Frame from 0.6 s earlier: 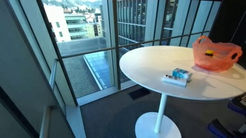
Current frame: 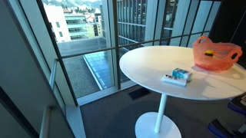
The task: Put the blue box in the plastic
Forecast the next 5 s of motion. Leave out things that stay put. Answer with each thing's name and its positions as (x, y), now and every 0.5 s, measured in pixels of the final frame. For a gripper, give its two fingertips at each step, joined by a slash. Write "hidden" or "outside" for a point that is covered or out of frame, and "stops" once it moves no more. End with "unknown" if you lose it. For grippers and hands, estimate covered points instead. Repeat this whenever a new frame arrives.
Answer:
gripper: outside outside outside/(241, 36) (226, 40)/(216, 45) (213, 46)/(202, 51) (204, 47)/(192, 51) (203, 48)/(191, 52) (194, 57)/(184, 60) (190, 64)/(179, 67) (187, 67)/(177, 70) (188, 71)/(178, 74)

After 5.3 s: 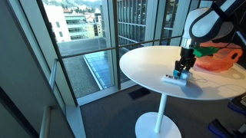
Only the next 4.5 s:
blue and white box: (183, 74) (185, 65) (196, 54) (211, 48) (223, 48) (226, 48) (225, 54) (223, 61) hidden hidden
gripper: (186, 73)/(179, 75) (187, 64)/(180, 66) (199, 54)/(191, 55) (216, 49)/(206, 49) (228, 49)/(217, 49) (232, 49)/(221, 49) (231, 50)/(219, 50) (231, 48)/(215, 48) (230, 45)/(214, 46) (232, 41)/(217, 44)

